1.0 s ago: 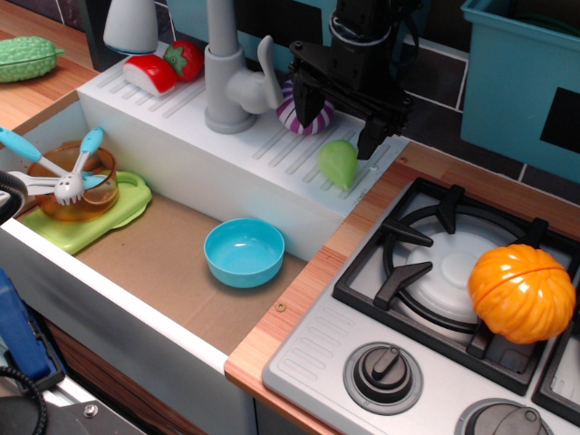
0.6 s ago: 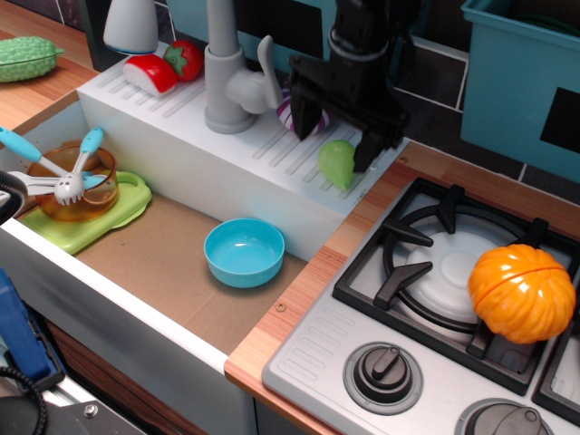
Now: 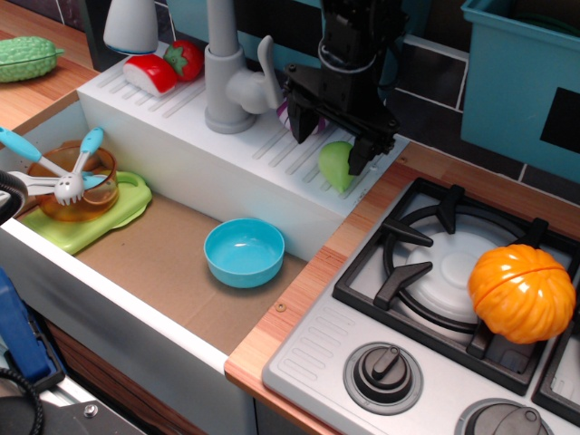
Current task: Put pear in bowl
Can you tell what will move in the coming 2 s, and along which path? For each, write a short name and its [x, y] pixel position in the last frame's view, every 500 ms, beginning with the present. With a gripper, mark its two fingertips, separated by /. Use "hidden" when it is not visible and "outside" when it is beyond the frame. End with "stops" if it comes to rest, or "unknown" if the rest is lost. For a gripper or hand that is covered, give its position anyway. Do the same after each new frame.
green toy pear: [337, 165] [333, 163] [325, 163] [309, 175] [279, 196]
black robot gripper: [299, 143]/[353, 175] [299, 156]/[350, 185] [303, 165]/[345, 186] [283, 178]/[327, 201] [256, 197]/[297, 225]

